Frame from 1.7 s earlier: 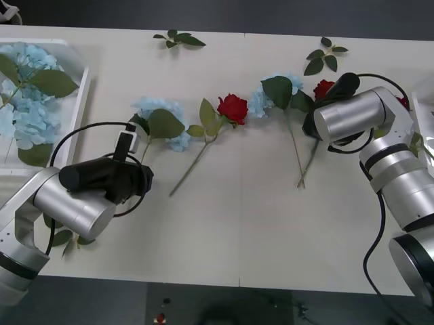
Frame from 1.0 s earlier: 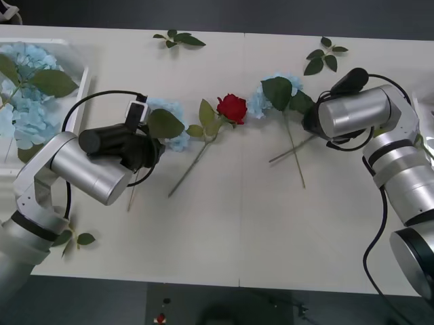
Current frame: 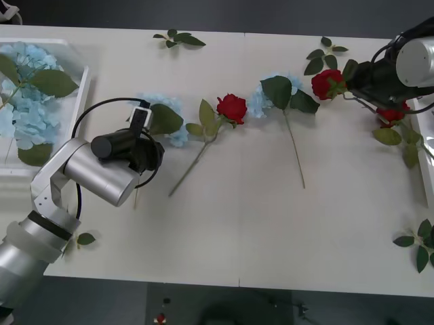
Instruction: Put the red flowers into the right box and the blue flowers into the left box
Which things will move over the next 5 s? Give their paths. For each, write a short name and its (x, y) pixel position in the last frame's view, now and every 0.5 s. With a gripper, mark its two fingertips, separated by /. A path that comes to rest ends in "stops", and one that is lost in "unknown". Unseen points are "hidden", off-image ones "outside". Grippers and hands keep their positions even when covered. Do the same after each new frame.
blue hydrangea: (157, 134) (81, 93) (5, 53) (3, 79) (13, 92) stops
red rose with dark leaves: (344, 90) (347, 110) (349, 131) (348, 131) (348, 131) (348, 132) (356, 125) (400, 82) (433, 51) hidden hidden
robot's left gripper: (149, 147)/(149, 147) (108, 93)/(107, 93) outside outside outside (89, 84)/(52, 62) (168, 114)/(138, 96) (202, 148)/(176, 131) (217, 158)/(194, 135) (212, 163)/(189, 141) (208, 165)/(187, 144)
robot's right gripper: (357, 93)/(357, 93) (359, 90)/(372, 97) (345, 97)/(379, 111) (330, 119)/(363, 130) (334, 126)/(360, 133) (346, 130)/(347, 130) (347, 125)/(347, 125) (411, 89)/(411, 89) outside outside outside

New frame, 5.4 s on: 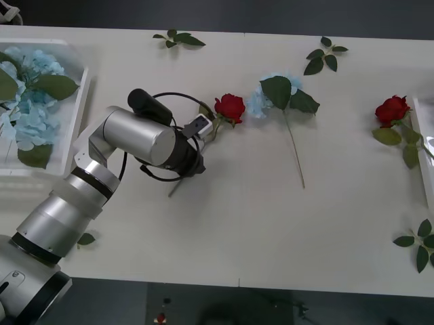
red rose: (210, 135) (210, 135) (210, 134) (187, 141) (159, 157) (159, 158) (159, 158) (160, 155) (163, 147) (165, 139) (156, 134)
red rose: (403, 131) (403, 131) (403, 131) (403, 131) (403, 131) (405, 131) (410, 130) (414, 129) hidden hidden hidden
robot's left gripper: (202, 168)/(184, 149) (197, 172)/(181, 155) (188, 161)/(188, 161) (163, 167)/(163, 167) (135, 190)/(128, 184) (148, 160)/(121, 137) (186, 150)/(160, 130) (185, 163)/(161, 141) (177, 161)/(169, 153) (178, 150)/(177, 150) (161, 135)/(161, 135)
robot's right gripper: outside outside (401, 131)/outside (397, 124)/outside (398, 132)/outside (401, 137)/outside (418, 133)/(419, 133) (416, 132)/(417, 132) outside outside outside

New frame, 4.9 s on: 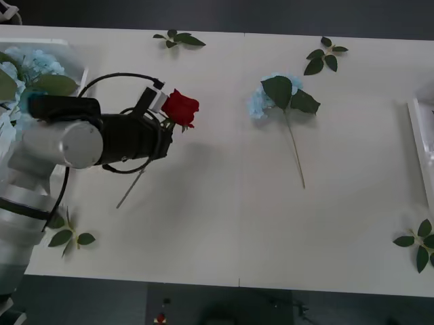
red rose: (163, 135) (127, 128) (160, 112) (199, 92) (238, 72) (266, 61) (280, 66) (291, 70) (298, 67) (313, 60) (328, 52)
robot's left gripper: (170, 133)/(169, 133) (134, 123)/(134, 123) (171, 111)/(171, 111) (235, 82)/(235, 82) (261, 56)/(261, 56) (282, 43)/(282, 43) (300, 53)/(300, 53) (309, 60)/(309, 60) (308, 60)/(308, 60) (307, 59)/(307, 59) (277, 70)/(268, 63)
robot's right gripper: outside outside (407, 88)/outside (358, 77)/(381, 89) (375, 124)/(389, 104) (357, 147)/(358, 113) (318, 157)/(321, 125) (283, 156)/(290, 127) (271, 152)/(276, 136) (274, 144)/(274, 143) (285, 132)/(285, 132)

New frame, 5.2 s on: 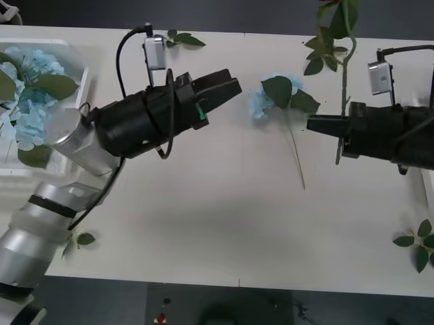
red rose: (334, 49) (424, 45) hidden hidden (429, 127) stops
robot's left gripper: (237, 82)/(230, 73) (165, 115)/(159, 99) (181, 139)/(175, 121) (176, 129)/(166, 106) stops
robot's right gripper: (308, 120)/(308, 120) (424, 123)/(424, 123) outside outside outside outside (343, 119)/(376, 129) (301, 109)/(335, 112) (281, 114)/(313, 117) (273, 121)/(305, 121) (285, 122)/(293, 122)

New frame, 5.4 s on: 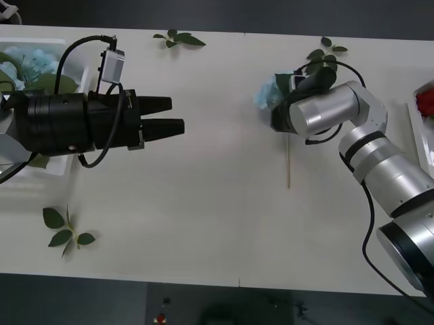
blue hydrangea: (285, 112) (309, 70) (327, 39) (313, 52) (284, 58) (265, 60) (252, 61) (238, 56) (193, 37) (152, 22) hidden
robot's left gripper: (182, 124)/(172, 104) (182, 122)/(172, 103) (206, 126)/(197, 113) (253, 137)/(246, 133) (274, 140)/(261, 132) (285, 136)/(270, 126) (284, 135)/(282, 133) (280, 130)/(280, 130) (244, 122)/(244, 122) (157, 69)/(157, 69) (43, 89)/(43, 89)
robot's right gripper: (285, 122)/(286, 122) (294, 86)/(294, 86) (322, 47)/(322, 47) (305, 66)/(305, 66) (275, 73)/(275, 73) (249, 79)/(249, 79) (248, 75)/(248, 75) (241, 76)/(244, 72) (234, 84)/(251, 59) (234, 83)/(252, 60) (258, 72)/(276, 60)

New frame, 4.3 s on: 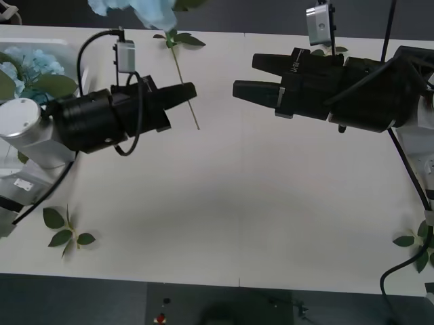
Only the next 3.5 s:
blue hydrangea: (152, 22) hidden hidden hidden (20, 83) (37, 93) stops
robot's left gripper: (192, 86)/(191, 86) (97, 80)/(97, 80) outside outside outside (4, 104)/outside (113, 127)/(105, 112) (99, 129)/(100, 96)
robot's right gripper: (234, 83)/(251, 59) (245, 74)/(263, 53) (298, 75)/(312, 61) (390, 107)/(388, 72) (411, 119)/(407, 78) stops

